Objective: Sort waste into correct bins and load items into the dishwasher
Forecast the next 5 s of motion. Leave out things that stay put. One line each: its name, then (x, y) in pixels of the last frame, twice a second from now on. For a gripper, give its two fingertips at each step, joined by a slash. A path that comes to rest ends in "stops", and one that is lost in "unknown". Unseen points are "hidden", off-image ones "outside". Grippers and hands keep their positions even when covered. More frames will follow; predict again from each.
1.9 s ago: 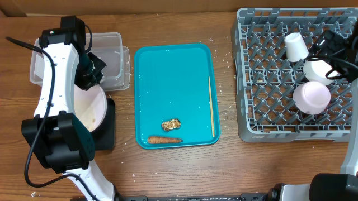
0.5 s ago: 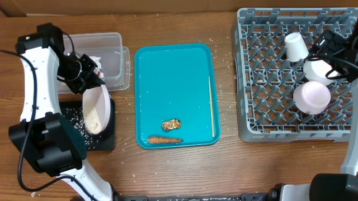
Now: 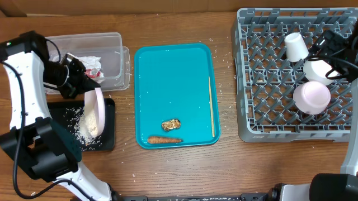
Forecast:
pink plate: (95, 112) (90, 110) (85, 108) (92, 107) (98, 106) (127, 99) (151, 93) (159, 91) (167, 89) (172, 88) (174, 88)
robot's left gripper: (99, 86)/(99, 86) (93, 83)/(93, 83) (80, 84)/(80, 84) (84, 84)/(84, 84) (89, 85)/(89, 85) (103, 86)/(103, 86) (187, 76)/(187, 76) (183, 84)/(201, 85) (73, 63)/(100, 44) (53, 76)/(78, 53) (54, 77)/(78, 54)
robot's right gripper: (317, 46)/(346, 64) (317, 46)/(346, 64) (317, 46)/(346, 64) (317, 46)/(346, 64) (317, 46)/(346, 64) (317, 46)/(346, 64) (317, 46)/(346, 65) (317, 46)/(346, 65) (318, 34)/(345, 53) (183, 65)/(209, 65) (194, 92)/(197, 93)

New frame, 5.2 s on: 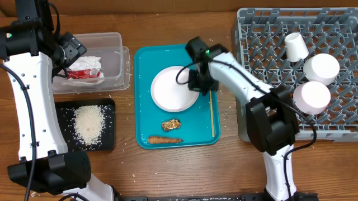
pink plate: (175, 89) (263, 13) (260, 22) (259, 30) (261, 31) (262, 32) (261, 31) (258, 30) (256, 28) stops
robot's right gripper: (201, 89)/(201, 89) (295, 18)/(295, 18) (294, 27)/(294, 27) (286, 35)/(288, 36) (262, 28)/(274, 30) (306, 21)/(306, 21) (292, 29)/(292, 29) (274, 25)/(274, 25) (239, 25)/(254, 30) (197, 86)/(214, 84) (196, 100)/(212, 99)

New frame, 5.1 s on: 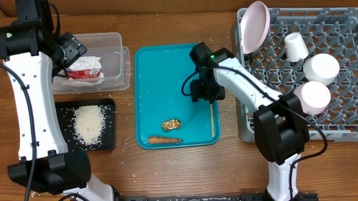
wooden chopstick: (211, 107) (211, 107) (209, 107) (207, 89) (251, 63) (258, 81) (249, 99) hidden hidden hidden hidden
robot's right gripper: (195, 101)/(211, 99) (198, 103)/(213, 101) (200, 105)/(209, 104) (209, 81)/(209, 81) (272, 49)/(272, 49) (256, 78)/(259, 78) (246, 87)/(262, 89) (181, 99)/(204, 88) (160, 113)/(185, 108) (206, 83)/(237, 85) (340, 66)/outside

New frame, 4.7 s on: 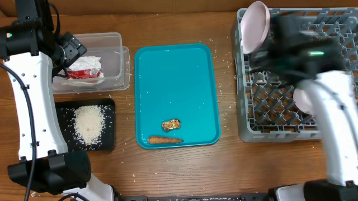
brown food scrap: (171, 124) (171, 124) (171, 124) (171, 124) (171, 124) (171, 124) (170, 125) (165, 123) (161, 121) stops
robot's left gripper: (54, 77)/(78, 54) (61, 75)/(84, 51) (104, 88)/(130, 72) (161, 119)/(188, 118) (154, 123)/(181, 120) (156, 121)/(182, 122) (156, 125)/(182, 126) (159, 125)/(178, 127) (158, 125)/(176, 126) (121, 114)/(141, 109) (131, 109)/(149, 104)
robot's right gripper: (270, 60)/(300, 76) outside outside stops

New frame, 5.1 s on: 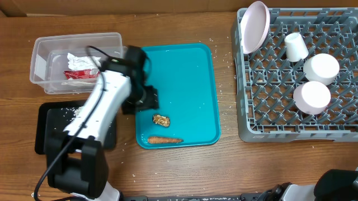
brown food scrap: (161, 120) (161, 120) hidden hidden (161, 121) (161, 121) (160, 122) (153, 123) (109, 108) (89, 129) (89, 129)
robot's left gripper: (139, 112)/(158, 109) (149, 119)/(175, 120) (149, 120)/(174, 121) (150, 126)/(168, 127) (153, 118)/(171, 117) (153, 126)/(168, 122) (155, 123)/(165, 120) (147, 123)/(155, 120) (102, 110)/(109, 106) (79, 131)/(95, 116) (97, 122)/(116, 109)

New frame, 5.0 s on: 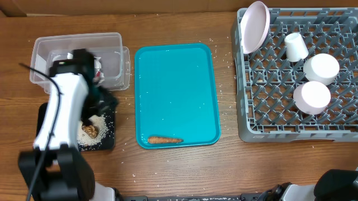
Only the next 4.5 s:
small carrot: (164, 140) (164, 140) (164, 140) (164, 140) (164, 140) (164, 132) (163, 125) (163, 117) (164, 113) (165, 112)
robot's left gripper: (97, 122)/(116, 109) (146, 130)/(174, 128) (149, 127)/(171, 131) (153, 136)/(173, 143) (165, 143)/(165, 143) (163, 145)/(163, 145) (162, 141)/(162, 141) (154, 126)/(154, 126) (161, 108)/(170, 105) (161, 112)/(172, 101)

